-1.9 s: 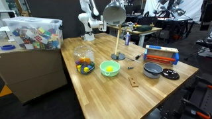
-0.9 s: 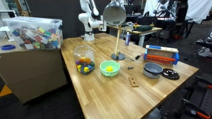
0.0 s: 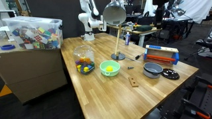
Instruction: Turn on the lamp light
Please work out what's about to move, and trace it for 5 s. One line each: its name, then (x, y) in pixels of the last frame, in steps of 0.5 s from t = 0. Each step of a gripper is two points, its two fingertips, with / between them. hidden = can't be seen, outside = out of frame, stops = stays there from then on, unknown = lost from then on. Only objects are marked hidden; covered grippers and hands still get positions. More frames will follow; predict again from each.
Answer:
gripper: (160, 22)/(159, 29) (159, 24)/(157, 30) (150, 29)/(146, 34) (148, 30)/(143, 35) (147, 31)/(142, 36) (143, 33)/(137, 38) (139, 34)/(133, 38) (139, 34)/(133, 38) (139, 34)/(133, 38) (141, 38)/(138, 39) (140, 42)/(140, 42)

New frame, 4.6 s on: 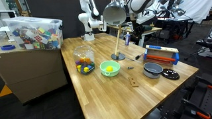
gripper: (141, 39)/(139, 40) (139, 43)/(139, 43) (138, 45)/(138, 45) (138, 48)/(138, 48) (139, 48)/(139, 48) (139, 48)/(139, 48) (138, 49)/(138, 49) (137, 51)/(137, 51) (137, 54)/(137, 54) stops

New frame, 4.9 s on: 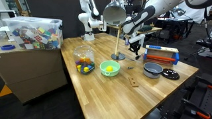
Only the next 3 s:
gripper: (137, 55)/(137, 55) (137, 56)/(137, 56) (137, 56)/(137, 56) (137, 56)/(136, 56) (134, 51)/(134, 51) (137, 46)/(137, 46) (143, 40)/(143, 40)

